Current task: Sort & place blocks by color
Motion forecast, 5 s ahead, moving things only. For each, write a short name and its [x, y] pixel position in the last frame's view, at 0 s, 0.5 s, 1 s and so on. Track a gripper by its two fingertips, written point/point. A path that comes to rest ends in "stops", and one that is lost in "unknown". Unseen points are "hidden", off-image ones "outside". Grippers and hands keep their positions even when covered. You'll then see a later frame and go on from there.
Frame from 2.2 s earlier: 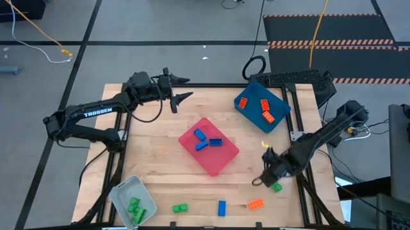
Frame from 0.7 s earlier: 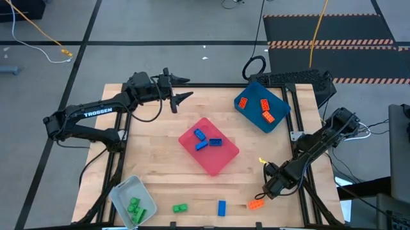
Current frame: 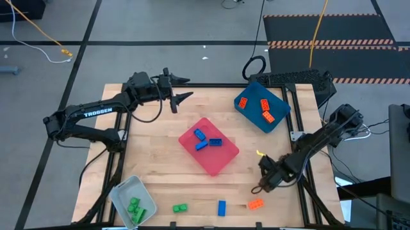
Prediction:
green block: hidden [240, 137] [224, 125] [214, 119] [212, 119] [212, 119] [212, 119] [212, 119] [211, 117] [193, 115] [170, 162]
robot's left gripper: [191, 80]/[193, 93] [193, 84]/[195, 97] [198, 99]/[197, 112] [202, 108]/[200, 122] [207, 112]/[206, 125] [210, 112]/[209, 126] [213, 111]/[213, 124] [214, 112]/[214, 124] [216, 115]/[216, 122] [199, 109]/[200, 115] [178, 159]/[176, 166]
robot's right gripper: [268, 179]/[271, 175] [237, 140]/[239, 134] [220, 121]/[221, 115] [209, 123]/[209, 118] [208, 123]/[208, 117] [208, 123]/[208, 117] [208, 123]/[208, 117] [208, 122]/[208, 116] [208, 123]/[209, 113] [210, 127]/[210, 116] [215, 123]/[217, 111]

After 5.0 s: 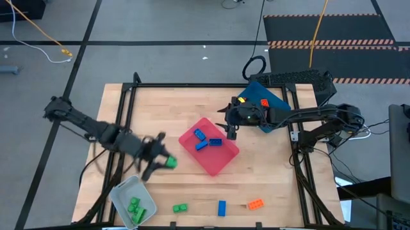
green block: [170, 162] [151, 178] [132, 188] [133, 190] [131, 192] stops
robot's left gripper: [178, 159]/[176, 166] [157, 177]/[156, 184] [133, 187]/[134, 193] [132, 185]/[136, 194] [152, 177]/[154, 188] [174, 181]/[175, 192] [176, 187]/[178, 199] [178, 203]/[180, 216] [178, 199]/[181, 212] [178, 200]/[182, 212] [176, 199]/[178, 207]

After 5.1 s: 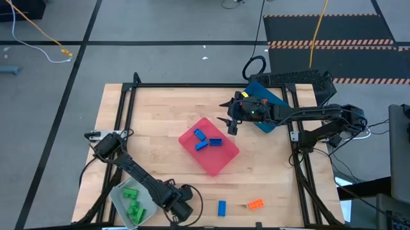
robot's left gripper: [176, 200]/[178, 206] [162, 191]/[165, 197] [136, 198]/[139, 205] [133, 194]/[138, 207] [157, 164]/[161, 175] [182, 138]/[185, 145] [203, 118]/[204, 126] [217, 114]/[218, 121] [214, 115]/[215, 122] [207, 117]/[208, 124] [207, 114]/[208, 121]
robot's right gripper: [217, 116]/[219, 105] [217, 116]/[219, 105] [217, 116]/[219, 105] [217, 116]/[219, 105] [220, 119]/[222, 108] [229, 133]/[229, 122] [243, 146]/[244, 135] [252, 169]/[251, 156] [259, 194]/[258, 182] [261, 209]/[258, 195] [261, 209]/[257, 196]

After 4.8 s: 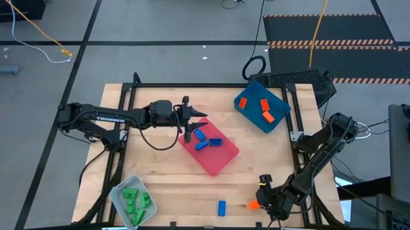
orange block: [256, 204] [256, 204] [255, 195] [254, 180] [253, 143] [252, 106] [252, 100] stops
robot's right gripper: [261, 209]/[257, 195] [261, 209]/[257, 196] [258, 203]/[256, 196] [255, 183]/[255, 177] [261, 131]/[264, 126] [252, 106]/[255, 102] [253, 99]/[256, 95] [251, 98]/[258, 91] [243, 120]/[245, 110] [233, 163]/[230, 151] [226, 188]/[220, 178]

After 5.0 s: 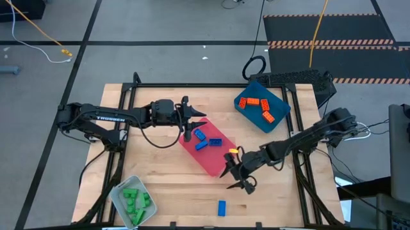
blue block: [222, 208] [222, 208] [222, 208] [221, 208] [220, 209] [219, 209] [220, 207] [229, 197] [238, 187] [242, 183] [245, 182]
robot's left gripper: [207, 115]/[207, 122] [207, 119]/[208, 125] [207, 120]/[208, 126] [207, 124]/[208, 129] [206, 129]/[208, 134] [206, 132]/[208, 138] [206, 133]/[208, 138] [206, 135]/[207, 141] stops
robot's right gripper: [226, 188]/[220, 178] [226, 201]/[218, 192] [229, 210]/[220, 202] [231, 212]/[222, 205] [234, 214]/[225, 207] [228, 219]/[219, 212] [225, 215]/[216, 208] [229, 197]/[222, 189] [244, 191]/[239, 181] [247, 188]/[243, 178] [244, 188]/[239, 177]

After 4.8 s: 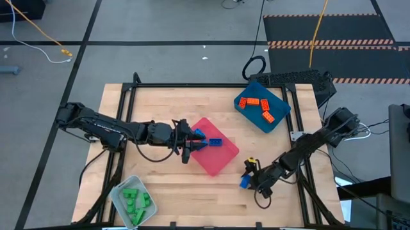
blue block: [245, 181] [245, 182] [240, 178] [224, 162] [215, 157] [209, 158] stops
robot's right gripper: [246, 189]/[241, 178] [245, 186]/[240, 177] [239, 181]/[236, 176] [222, 164]/[221, 158] [212, 160]/[211, 154] [210, 161]/[209, 145] [211, 158]/[210, 142] [229, 150]/[228, 135] [239, 143]/[239, 137] [242, 141]/[242, 141] [245, 140]/[245, 140]

